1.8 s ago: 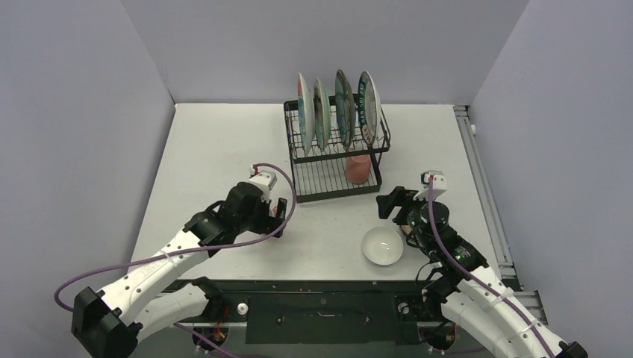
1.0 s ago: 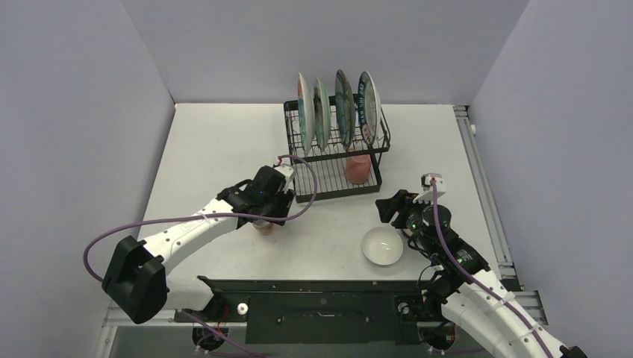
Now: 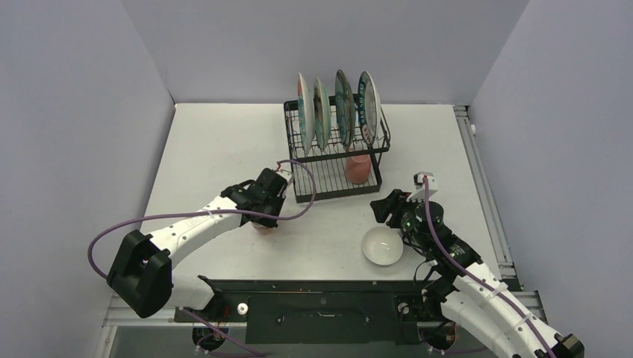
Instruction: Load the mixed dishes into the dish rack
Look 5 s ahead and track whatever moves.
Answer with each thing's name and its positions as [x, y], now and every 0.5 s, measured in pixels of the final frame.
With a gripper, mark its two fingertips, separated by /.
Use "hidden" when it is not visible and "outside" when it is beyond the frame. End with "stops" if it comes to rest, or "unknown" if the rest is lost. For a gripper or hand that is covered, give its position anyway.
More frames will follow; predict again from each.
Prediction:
pink patterned mug: [265, 222] [267, 223] [280, 216] [292, 199] [300, 180] [299, 173] [294, 172] stops
robot's left gripper: [272, 222]/[273, 222] [275, 223]/[275, 223] [283, 216]/[283, 216] [291, 195]/[291, 195] [292, 177]/[292, 177] [287, 171]/[287, 171] [281, 170]/[281, 170] [279, 174]/[279, 174] stops
robot's right gripper: [372, 203]/[383, 204] [369, 201]/[383, 202] [364, 202]/[378, 201] [358, 196]/[368, 194] [344, 203]/[350, 198] [337, 200]/[342, 195] [327, 201]/[331, 194] [313, 200]/[319, 190] [302, 195]/[309, 184] [300, 187]/[308, 177] [293, 185]/[302, 174]

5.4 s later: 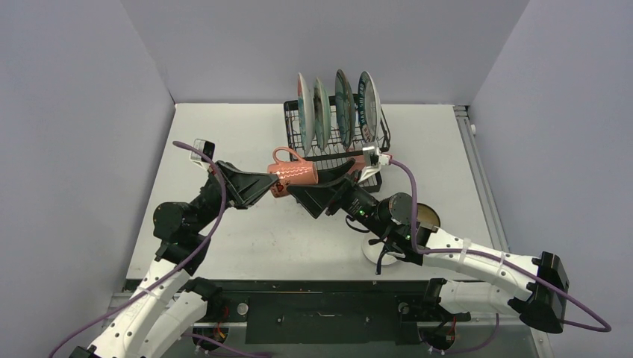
pink patterned mug: [292, 175] [292, 174] [292, 175] [291, 175] [295, 176] [308, 178] [326, 189] [332, 198] [333, 195] [331, 186] [328, 177]
robot's left gripper: [277, 174]/[277, 174] [276, 174]/[276, 174] [277, 175]/[277, 175] [276, 175]/[276, 175] [277, 176]/[275, 175] [278, 181]/[272, 179] [279, 189]/[279, 187] [266, 200]/[275, 201] [260, 210]/[272, 213] [259, 214]/[273, 220] [260, 218]/[278, 227]
robot's right gripper: [289, 185]/[297, 175] [290, 184]/[297, 174] [287, 179]/[294, 171] [287, 177]/[292, 171] [290, 177]/[296, 171] [303, 179]/[312, 173] [320, 192]/[333, 185] [326, 200]/[342, 194] [327, 199]/[343, 196] [321, 186]/[337, 184] [316, 178]/[332, 176]

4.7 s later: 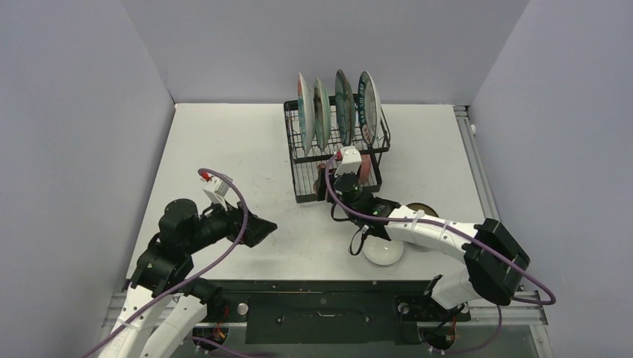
pink patterned mug: [329, 180] [327, 175] [326, 173] [325, 172] [325, 172] [325, 172] [325, 172] [325, 172] [325, 172] [322, 170] [320, 168]

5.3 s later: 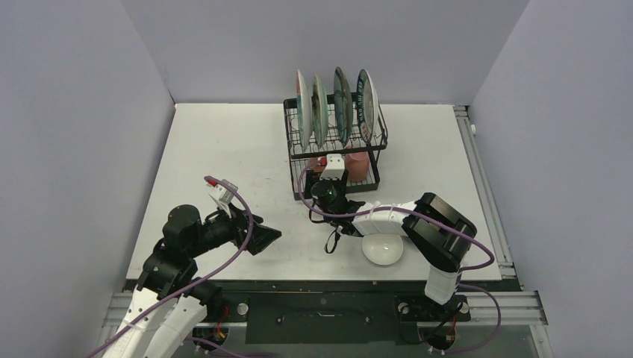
black wire dish rack: [333, 146] [331, 147] [329, 148] [327, 149] [325, 150] [323, 151] [321, 152] [318, 152] [316, 153] stops
red and teal plate: [304, 110] [302, 111] [301, 113] [299, 114] [298, 116] [296, 117] [295, 119] [294, 120] [292, 122] stops
light green plate: [319, 112] [318, 113] [317, 114] [315, 115] [314, 116] [312, 117] [311, 118] [309, 119] [308, 120] stops
dark teal plate: [342, 106] [340, 106] [339, 107] [337, 108] [335, 108] [333, 109] [331, 110] [329, 110] [328, 111] stops
white plate with dark rim: [367, 106] [365, 106] [363, 106] [360, 106] [358, 106] [356, 106] [354, 106] [351, 106] [349, 107] stops
plain pink cup: [356, 165] [355, 165] [353, 165] [352, 165] [350, 165] [349, 165] [347, 165] [346, 165] stops
robot's left gripper: [264, 219]/[280, 231] [264, 219]/[280, 231] [264, 219]/[280, 231] [263, 219]/[280, 230] [257, 215]/[278, 221] [250, 196]/[275, 195] [240, 156]/[265, 151] [256, 129]/[275, 123] [275, 113]/[282, 107] [283, 101]/[287, 96] [290, 101]/[292, 99]
robot's right gripper: [310, 180]/[329, 180] [311, 180]/[329, 180] [315, 177]/[334, 177] [323, 185]/[342, 183] [347, 189]/[366, 187] [359, 203]/[376, 201] [362, 210]/[373, 208] [369, 212]/[369, 212] [368, 213]/[368, 213] [366, 214]/[366, 214] [360, 219]/[360, 219]

